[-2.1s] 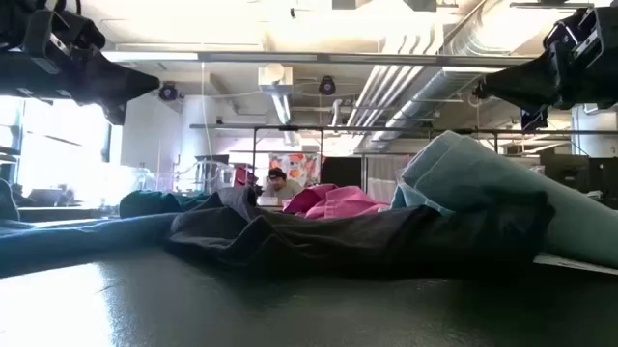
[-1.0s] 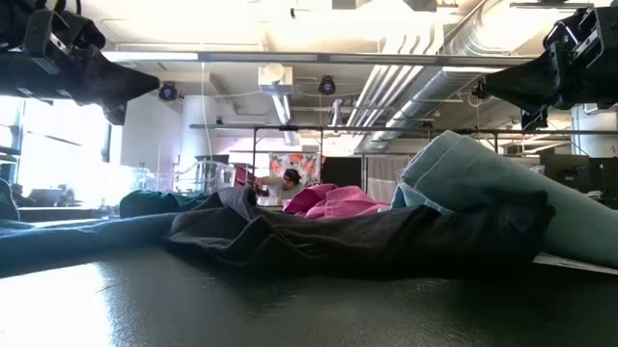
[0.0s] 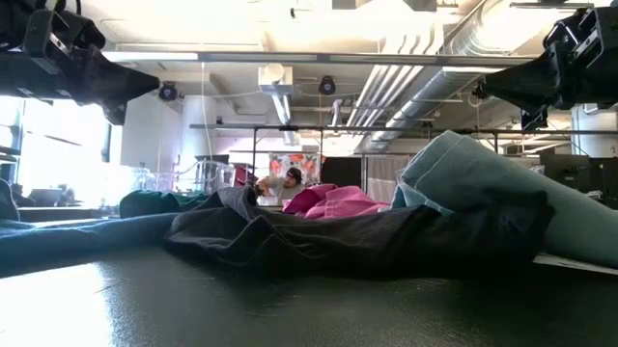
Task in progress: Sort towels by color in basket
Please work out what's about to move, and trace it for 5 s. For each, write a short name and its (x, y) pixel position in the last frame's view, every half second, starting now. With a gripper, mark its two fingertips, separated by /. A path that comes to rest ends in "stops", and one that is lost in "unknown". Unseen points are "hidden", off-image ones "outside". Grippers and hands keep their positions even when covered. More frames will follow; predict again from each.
dark teal towel: (185, 205) (185, 205) (185, 205) (185, 205) (185, 205) (189, 205) (197, 205) (249, 147) (253, 119) (206, 136) (159, 154)
robot's left gripper: (159, 83)/(159, 83) (151, 20)/(151, 20) outside (220, 54)/(220, 54) (195, 152)/(194, 144) (220, 207)/(229, 206) (227, 233)/(233, 236) (275, 157)/(275, 157) (252, 27)/(252, 27) (186, 84)/(186, 84) (165, 137)/(166, 137)

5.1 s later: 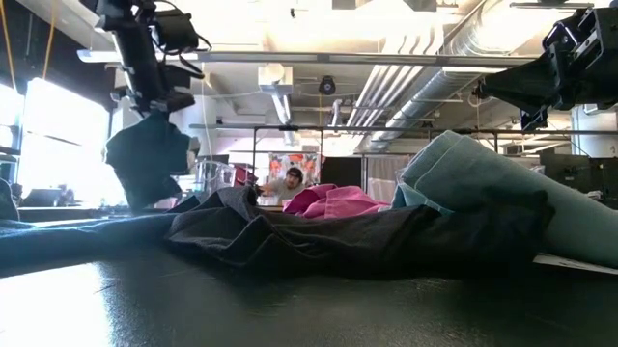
dark teal towel: (150, 157) (164, 169) (175, 181) (175, 181) (175, 181) (175, 181) (174, 187) (171, 198) (166, 198) stops
robot's left gripper: (166, 138)/(166, 138) (173, 133)/(182, 134) (209, 74)/(218, 70) (224, 54)/(229, 46) (226, 54)/(233, 45) (215, 74)/(223, 64) (169, 158)/(176, 157) (175, 197)/(178, 197) (182, 168)/(185, 167) (172, 156)/(173, 156) (143, 185)/(143, 185)
robot's right gripper: (486, 83)/(483, 88) (486, 83)/(483, 88) (486, 83)/(483, 88) (486, 64)/(483, 70) outside (459, 20)/(460, 27) (418, 13)/(421, 19) (411, 15)/(414, 20) (434, 63)/(438, 67) (460, 89)/(465, 93) (462, 89)/(467, 93)

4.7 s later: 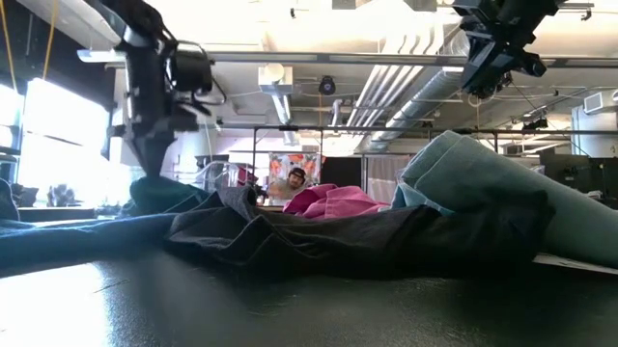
lime green towel: hidden hidden hidden hidden hidden hidden (489, 109) (431, 31) (428, 40) (439, 63) (463, 111)
robot's left gripper: (154, 180)/(155, 180) (139, 169)/(139, 169) (199, 102)/(199, 102) (220, 96)/(220, 96) (220, 96)/(220, 96) (220, 96)/(220, 96) (220, 96)/(220, 96) (220, 96)/(220, 96) (226, 93)/(226, 93) (231, 90)/(231, 90) (231, 89)/(231, 89)
robot's right gripper: (461, 89)/(465, 93) (474, 94)/(479, 99) (536, 176)/(568, 181) (549, 239)/(572, 238) (541, 227)/(542, 227) (510, 168)/(511, 168) (467, 90)/(468, 91) (428, 10)/(428, 11) (427, 21)/(427, 21) (439, 41)/(440, 42) (461, 91)/(462, 91)

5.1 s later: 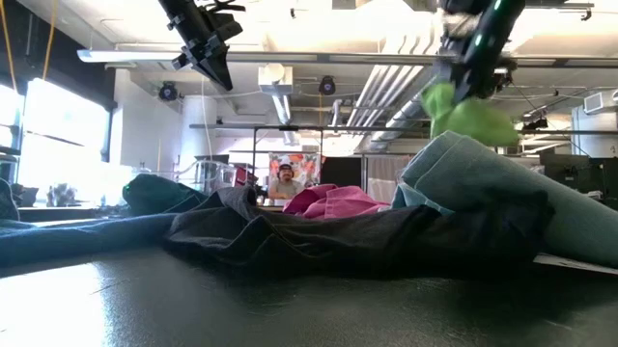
lime green towel: (467, 120) (452, 179) hidden hidden hidden hidden hidden hidden hidden hidden hidden
robot's left gripper: (231, 90)/(231, 89) (238, 84)/(238, 84) (238, 84)/(238, 84) (241, 82)/(241, 82) (247, 78)/(247, 78) (248, 77)/(248, 77) (248, 77)/(248, 77) (255, 66)/(255, 66) (244, 49)/(244, 49) (22, 110)/(24, 108) outside
robot's right gripper: (455, 108)/(456, 107) (450, 167)/(457, 166) (456, 146)/(468, 148) (462, 176)/(477, 176) (447, 208)/(461, 209) (469, 190)/(475, 191) (448, 135)/(466, 143) (408, 100)/(423, 112) (386, 94)/(400, 107) (388, 90)/(401, 103) (388, 90)/(402, 102)

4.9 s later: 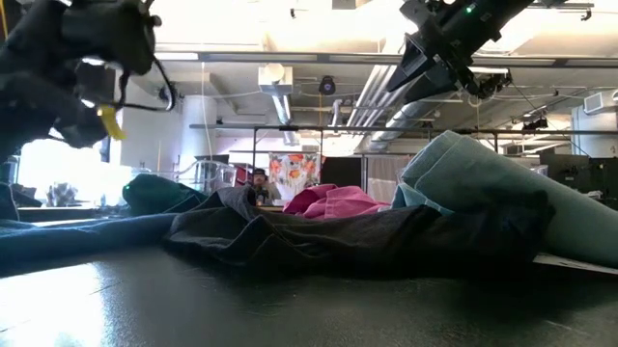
dark gray towel: (5, 202) (10, 209) (62, 174) (184, 86) (183, 124) (182, 163) (179, 183) (186, 187) (193, 194) stops
robot's left gripper: outside outside (64, 168)/(64, 168) (212, 23)/(212, 23) (213, 82)/(213, 82) (193, 151)/(193, 151) (175, 177)/(181, 179) (182, 145)/(192, 147) (170, 200)/(180, 201) (194, 133)/(203, 133) (246, 84)/(254, 79)

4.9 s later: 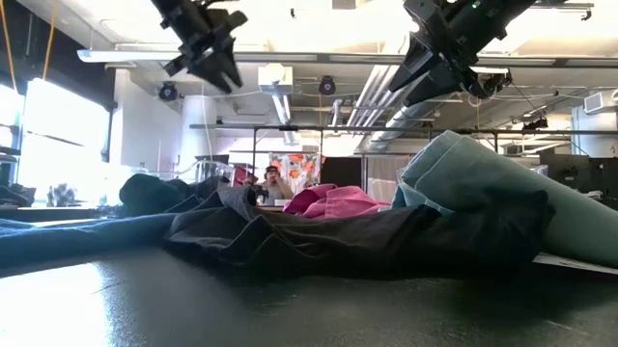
light blue towel: (496, 200) (496, 200) (496, 200) (496, 200) (496, 200) (496, 200) (496, 200) (496, 199) (477, 187) (446, 88) (481, 116)
robot's left gripper: (234, 91)/(242, 86) (267, 102)/(275, 96) (260, 145)/(269, 143) (261, 154)/(269, 152) (256, 158)/(264, 154) (238, 114)/(244, 113) (233, 110)/(239, 109) stops
robot's right gripper: (391, 91)/(404, 104) (390, 90)/(404, 104) (394, 92)/(407, 108) (430, 134)/(446, 144) (468, 183)/(486, 199) (469, 177)/(480, 193) (465, 189)/(465, 199) (438, 243)/(449, 249) (411, 133)/(412, 134) (436, 8)/(436, 8) (455, 55)/(455, 55)

